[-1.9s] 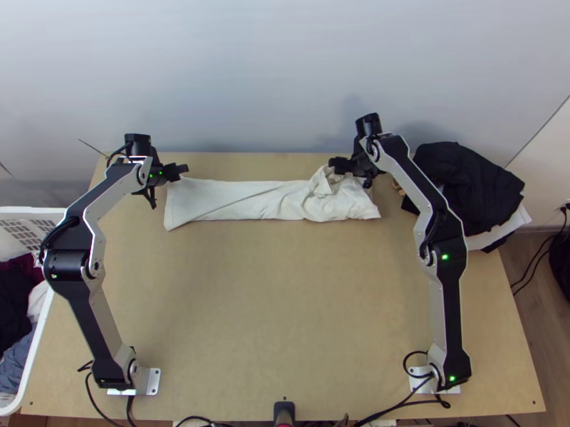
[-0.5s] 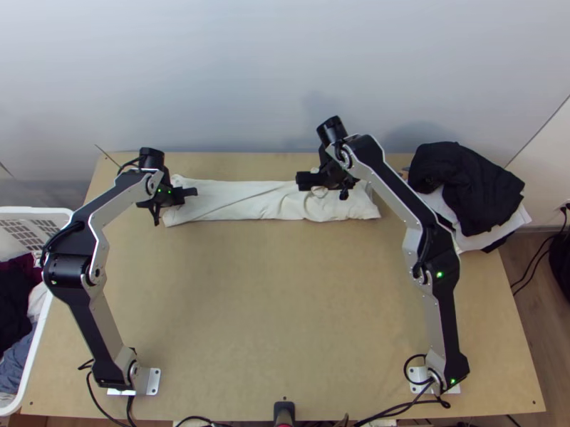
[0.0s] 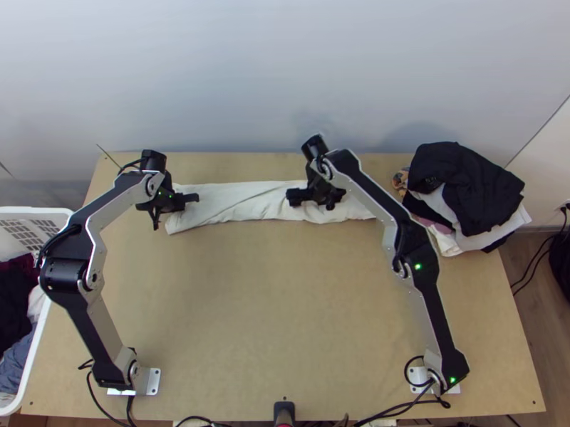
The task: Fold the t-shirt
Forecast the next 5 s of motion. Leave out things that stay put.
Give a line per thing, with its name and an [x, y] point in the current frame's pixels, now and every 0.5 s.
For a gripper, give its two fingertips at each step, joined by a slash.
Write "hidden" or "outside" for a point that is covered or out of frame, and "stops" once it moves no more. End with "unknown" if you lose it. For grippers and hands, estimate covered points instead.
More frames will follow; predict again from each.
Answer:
white t-shirt: [274, 200] [269, 201] [240, 202] [234, 199] [255, 195] [275, 195] [283, 196] stops
robot's left gripper: [180, 209]/[181, 209] [168, 199]/[169, 199] [138, 203]/[138, 202] [130, 181]/[130, 181] [191, 163]/[191, 162] [263, 167]/[263, 167] [302, 172]/[302, 172] [303, 175]/[330, 177] [250, 172]/[279, 173] [236, 182]/[263, 183] [234, 192]/[260, 194]
robot's right gripper: [293, 204]/[320, 202] [291, 201]/[319, 199] [301, 179]/[331, 179] [318, 173]/[350, 174] [334, 181]/[367, 183] [342, 184]/[375, 187] [347, 180]/[379, 184] [348, 181]/[380, 185] [310, 184]/[340, 180] [287, 190]/[314, 184] [289, 195]/[315, 191]

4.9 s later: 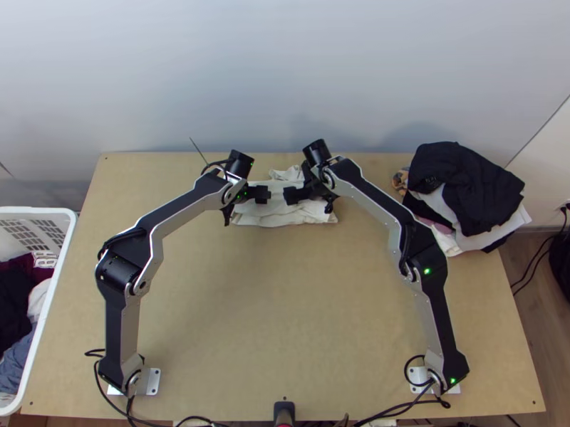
white t-shirt: [282, 199] [282, 199] [282, 199] [282, 199] [282, 199] [282, 194] [292, 165] [400, 112] [442, 124] [474, 145] [497, 158]
robot's left gripper: [234, 192]/[260, 194] [222, 168]/[251, 167] [187, 162]/[219, 157] [178, 160]/[209, 154] [174, 164]/[205, 157] [173, 165]/[204, 158] [166, 165]/[198, 158] [150, 180]/[182, 172] [149, 197]/[180, 188] [136, 201]/[167, 191] [118, 205]/[150, 195]
robot's right gripper: [288, 199]/[314, 194] [290, 189]/[318, 180] [277, 221]/[293, 192] [278, 233]/[283, 203] [280, 218]/[282, 191] [280, 195]/[280, 194] [286, 140]/[287, 138] [400, 83]/[403, 81] outside [529, 153]/[532, 153] [504, 127]/[506, 127]

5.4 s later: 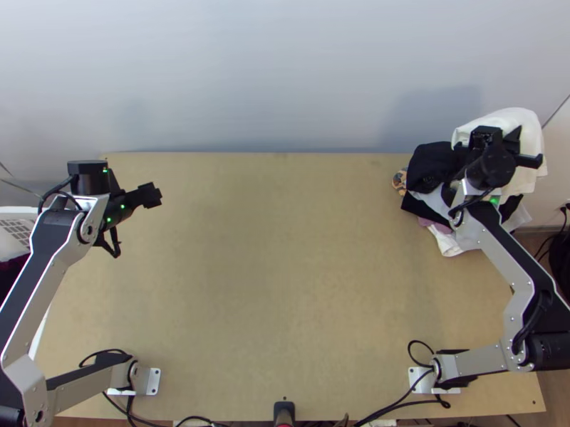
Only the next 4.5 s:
white t-shirt: [502, 150] [489, 165] [482, 175] [483, 176] stops
robot's left gripper: [122, 201]/[154, 191] [124, 202]/[156, 192] [126, 205]/[158, 195] [131, 210]/[162, 201] [132, 219]/[164, 210] [132, 218]/[164, 209] [114, 219]/[149, 211] [100, 252]/[134, 243] [111, 262]/[143, 254] [112, 265]/[144, 259]
robot's right gripper: [518, 124]/[521, 124] [478, 162]/[488, 162] [450, 154]/[491, 149] [472, 114]/[517, 112] [454, 154]/[489, 158] [458, 154]/[495, 160] [458, 141]/[500, 146] [419, 201]/[460, 201] [408, 238]/[444, 239] [422, 253]/[459, 257]

